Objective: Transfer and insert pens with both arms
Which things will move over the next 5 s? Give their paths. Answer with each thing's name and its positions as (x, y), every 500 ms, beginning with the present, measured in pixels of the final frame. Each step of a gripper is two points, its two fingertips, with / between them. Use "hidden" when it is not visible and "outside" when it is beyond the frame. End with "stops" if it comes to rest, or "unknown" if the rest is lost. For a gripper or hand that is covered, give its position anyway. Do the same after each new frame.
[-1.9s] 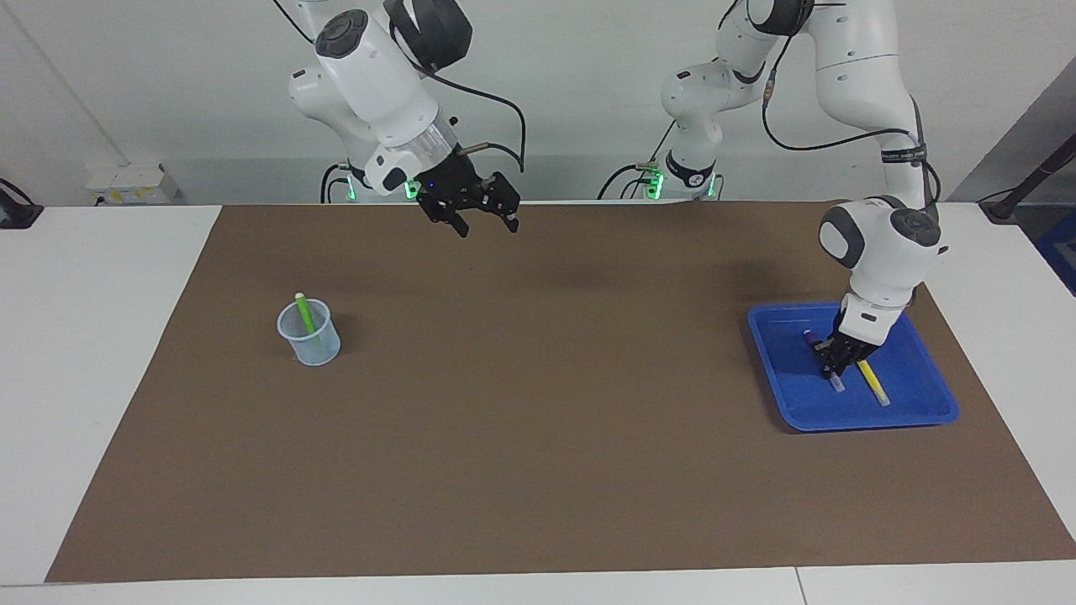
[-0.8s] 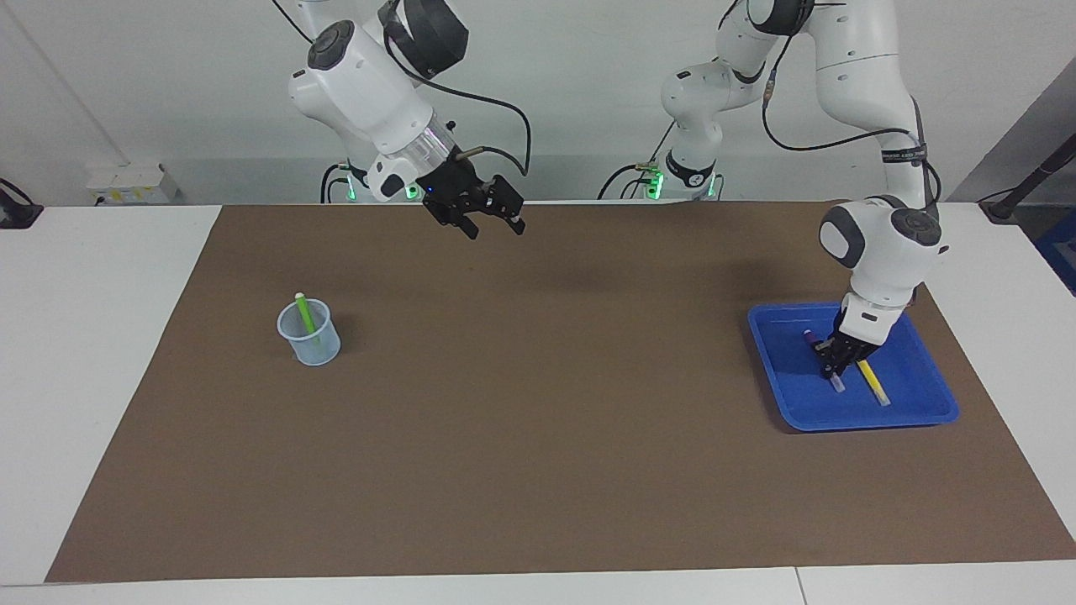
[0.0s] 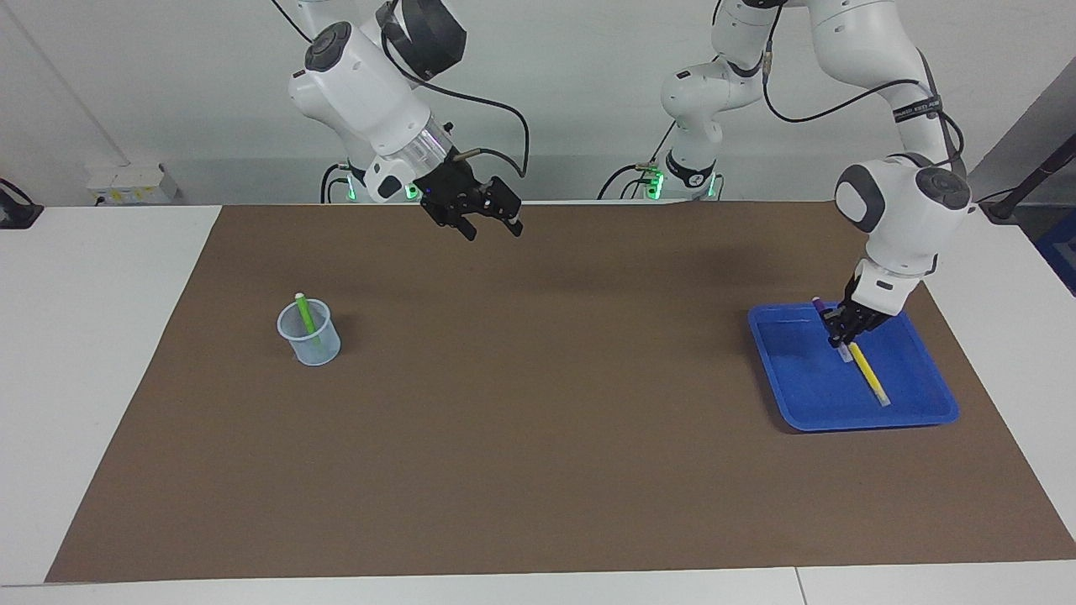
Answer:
purple pen: (832, 329) (838, 300) (844, 294) (821, 288) (739, 280) (691, 266) (654, 245) (624, 225) (614, 214) stops
robot's left gripper: (836, 346)/(844, 345) (844, 313)/(852, 311) (857, 308)/(860, 302) (844, 299)/(843, 292) (753, 293)/(751, 286) (701, 274)/(699, 268) (662, 251)/(661, 244) (642, 236)/(640, 230) (629, 221)/(628, 215) stops
robot's right gripper: (475, 237)/(518, 233) (475, 238)/(517, 234) (475, 237)/(517, 234) (476, 237)/(517, 235) (483, 238)/(522, 236) (487, 239)/(524, 238) (531, 233)/(565, 234) (565, 217)/(596, 218) (577, 217)/(606, 218) stops

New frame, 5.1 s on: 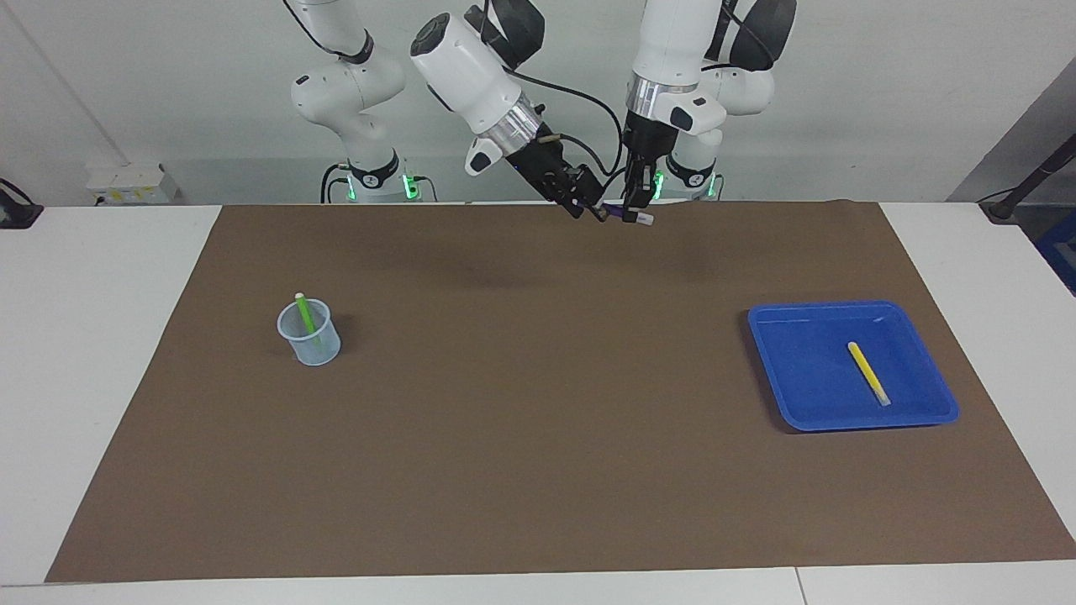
purple pen: (614, 212) (614, 212) (614, 212) (614, 209) (611, 209) (606, 210) (587, 213) (515, 228) (442, 244) (368, 259) (328, 277)
robot's left gripper: (630, 221)/(629, 215) (630, 221)/(629, 215) (630, 221)/(629, 215) (628, 220)/(627, 214) (629, 221)/(627, 212) (632, 225)/(627, 202) (632, 225)/(630, 202) (725, 245)/(737, 223) (734, 246)/(747, 224) (734, 246)/(747, 224) (756, 248)/(774, 229)
robot's right gripper: (581, 215)/(605, 218) (583, 209)/(609, 212) (590, 212)/(606, 214) (596, 210)/(604, 211) (596, 210)/(604, 211) (596, 211)/(604, 212) (578, 218)/(587, 218) (525, 236)/(536, 235) (463, 250)/(475, 247) (372, 269)/(384, 264) (295, 289)/(308, 283)

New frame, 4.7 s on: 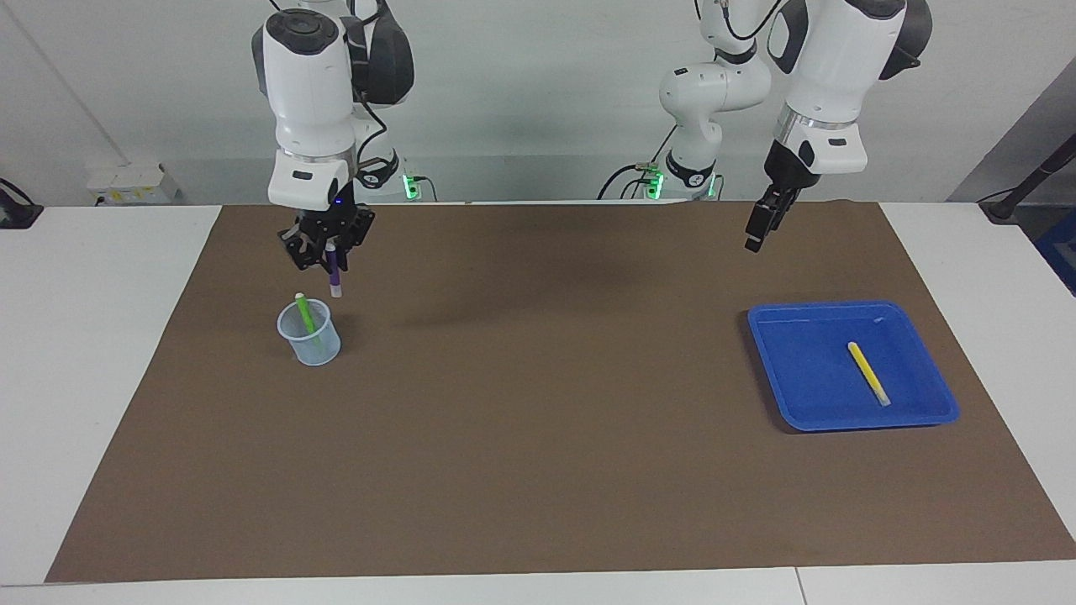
purple pen: (333, 266) (323, 288) (314, 310) (310, 322) (311, 323) stops
robot's left gripper: (755, 248)/(771, 228) (756, 248)/(774, 229) (756, 248)/(774, 229) (762, 248)/(783, 230) (763, 248)/(785, 230) (767, 248)/(790, 230) (769, 247)/(795, 231) (769, 247)/(795, 231) (773, 247)/(802, 232) (864, 251)/(894, 241) (855, 268)/(887, 259)
robot's right gripper: (329, 274)/(342, 269) (286, 303)/(299, 298) (297, 311)/(310, 306) (298, 318)/(311, 313) (283, 319)/(318, 306) (273, 283)/(327, 264) (307, 255)/(360, 243) (336, 244)/(386, 241) (356, 239)/(404, 238) stops

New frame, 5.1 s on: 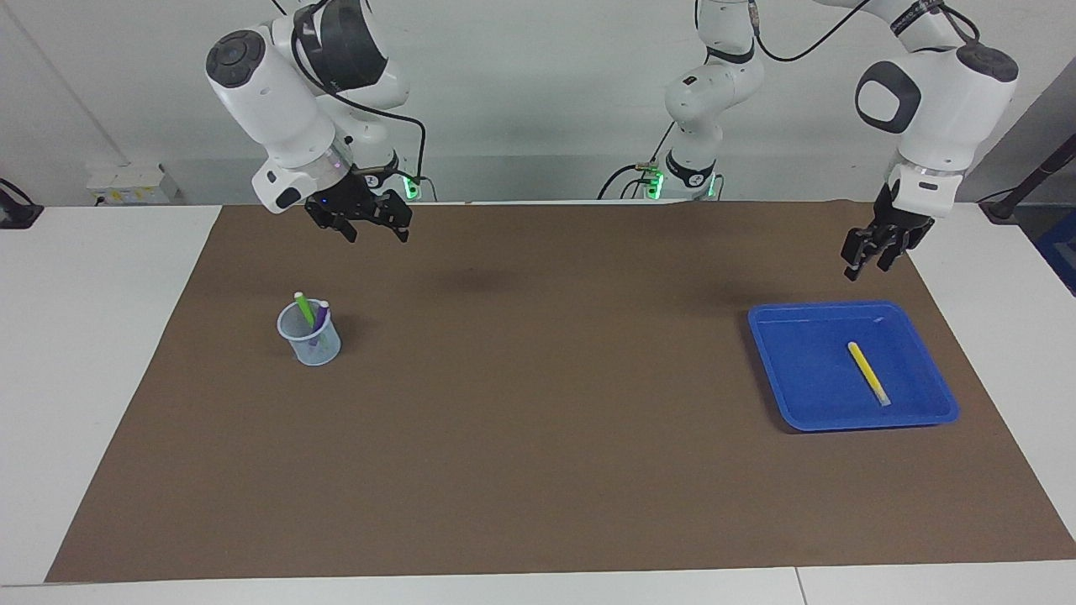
robot's left gripper: (854, 275)/(885, 266) (841, 297)/(872, 290) (839, 296)/(871, 293) (841, 302)/(873, 300) (845, 316)/(878, 313) (854, 336)/(882, 333) (858, 357)/(886, 354) (857, 364)/(884, 361) (857, 368)/(884, 365) stops

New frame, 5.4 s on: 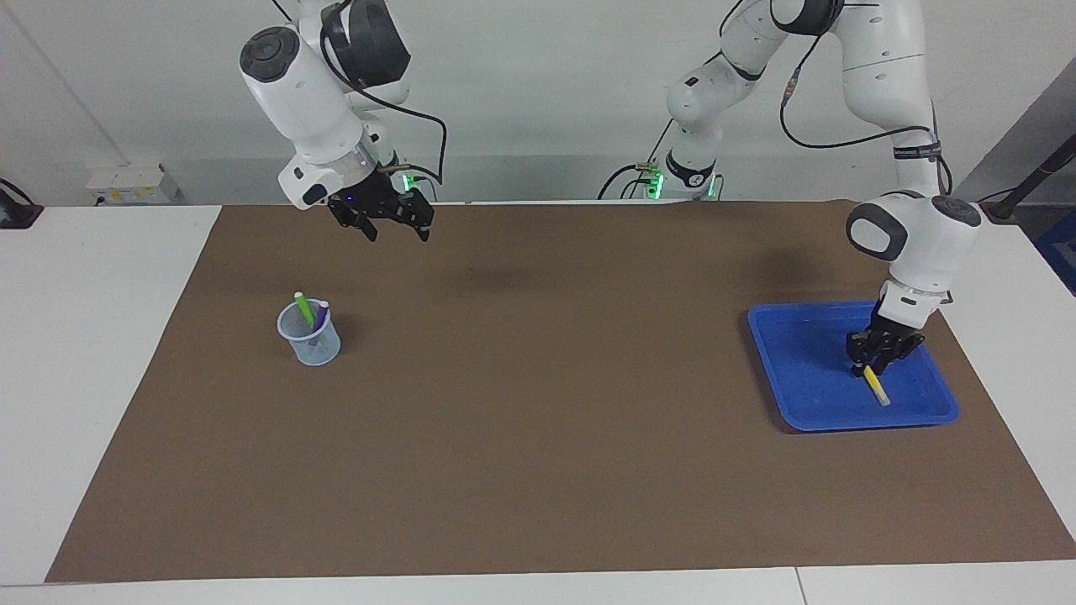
yellow pen: (868, 373) (868, 373) (868, 375) (868, 375) (868, 375) (868, 373) (870, 362) (874, 347) (877, 333) (874, 324) (854, 310)
robot's left gripper: (861, 374)/(878, 373) (865, 374)/(874, 373) (865, 374)/(874, 373) (866, 374)/(874, 373) (866, 374)/(874, 373) (866, 374)/(874, 373) (872, 364)/(880, 364) (874, 339)/(882, 339) (875, 330)/(883, 329) (874, 325)/(879, 322) (872, 315)/(873, 310)

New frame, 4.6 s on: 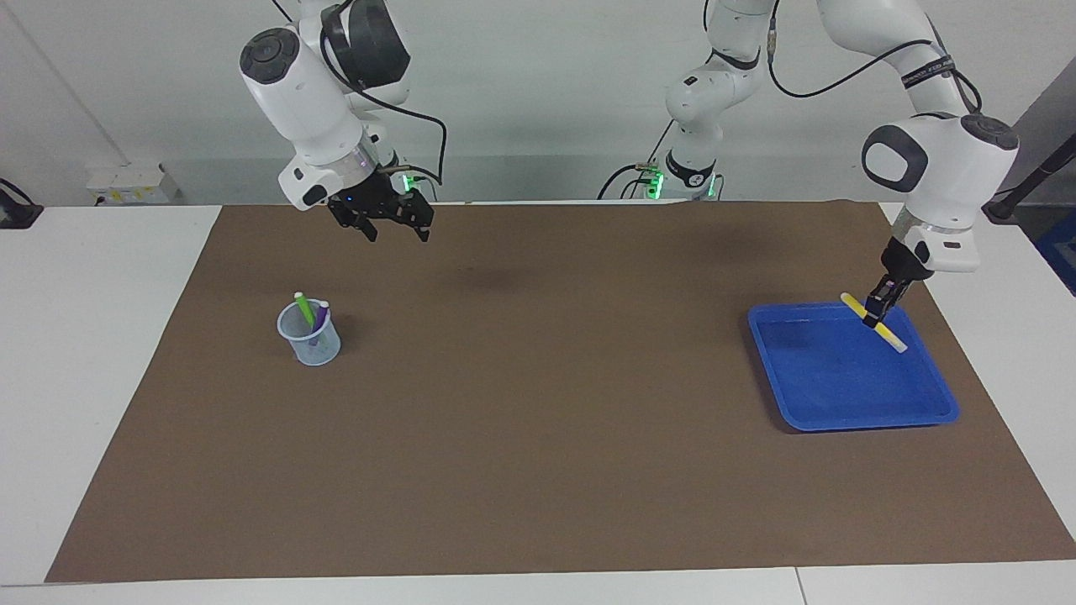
yellow pen: (873, 323) (849, 307) (825, 290) (801, 274) (739, 239) (693, 217) (679, 212) (671, 205) (665, 202) stops
robot's left gripper: (873, 324)/(877, 320) (872, 313)/(872, 307) (859, 300)/(858, 294) (804, 278)/(804, 272) (731, 238)/(732, 232) (692, 220)/(693, 214) (676, 218)/(677, 211) (670, 209)/(671, 202) (663, 206)/(664, 199) stops
robot's right gripper: (376, 238)/(424, 238) (376, 238)/(424, 238) (396, 237)/(442, 234) (430, 235)/(474, 227) (475, 225)/(518, 219) (510, 214)/(549, 205) (563, 195)/(600, 187) (588, 197)/(624, 191) (604, 194)/(639, 188) (612, 190)/(644, 185) (615, 191)/(643, 186)

